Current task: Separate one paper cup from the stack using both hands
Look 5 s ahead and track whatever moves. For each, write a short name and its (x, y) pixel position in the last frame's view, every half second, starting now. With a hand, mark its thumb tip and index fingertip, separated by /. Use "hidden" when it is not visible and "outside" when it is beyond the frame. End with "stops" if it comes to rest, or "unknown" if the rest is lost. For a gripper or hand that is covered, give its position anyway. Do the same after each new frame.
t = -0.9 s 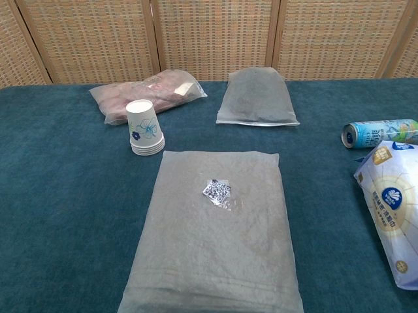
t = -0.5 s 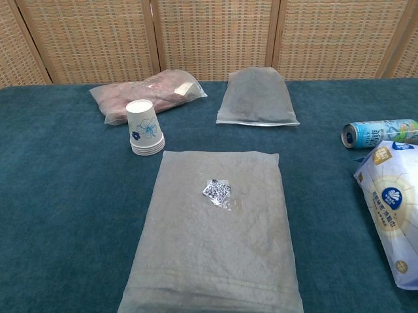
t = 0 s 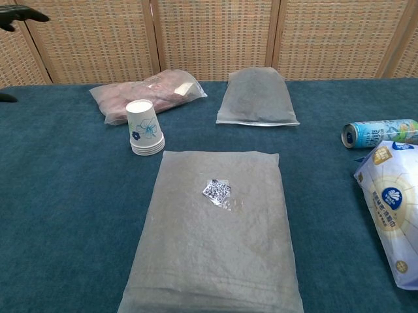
white paper cup with blue flowers: (144, 124) (144, 124) (144, 124) (143, 125) (141, 110) (147, 72) (169, 62) (202, 66) (221, 73) (245, 68) (246, 71)
stack of white paper cups: (146, 130) (146, 130) (146, 130) (145, 131) (145, 117) (156, 80) (183, 65) (219, 68) (238, 75) (263, 71) (264, 73)
left robot hand: (17, 100)/(50, 20) (112, 119)/(144, 67) (129, 127)/(151, 95) (137, 128)/(151, 104) (135, 113)/(143, 87) (134, 71)/(139, 46) (152, 54)/(153, 41) (187, 58)/(182, 55) (208, 64)/(200, 63) (231, 57)/(222, 58) (232, 60)/(223, 61)
right robot hand: outside outside outside outside outside outside outside outside (372, 72)/(346, 25) (312, 83)/(289, 44) (301, 80)/(284, 45)

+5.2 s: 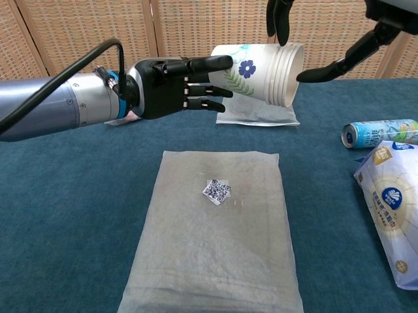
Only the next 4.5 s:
white paper cup with blue flowers: (247, 72) (248, 74) (248, 76) (248, 75) (247, 73) (246, 72) (227, 70) (186, 68) (124, 88) (76, 110)
stack of white paper cups: (265, 74) (265, 76) (266, 78) (265, 76) (265, 72) (267, 70) (278, 72) (300, 80) (347, 95) (376, 114)
left robot hand: (233, 61)/(224, 62) (233, 64)/(225, 65) (234, 67)/(225, 67) (234, 68)/(226, 68) (235, 68)/(226, 69) (234, 68)/(225, 69) (214, 67)/(207, 67) (171, 64)/(167, 62) (112, 87)/(116, 68) (67, 111)/(77, 89)
right robot hand: (297, 78)/(282, 46) (288, 72)/(273, 48) (287, 68)/(272, 48) (287, 64)/(276, 51) (288, 59)/(278, 49) (290, 55)/(280, 45) (303, 56)/(293, 46) (331, 64)/(321, 55) (365, 82)/(356, 80) (384, 101)/(376, 103)

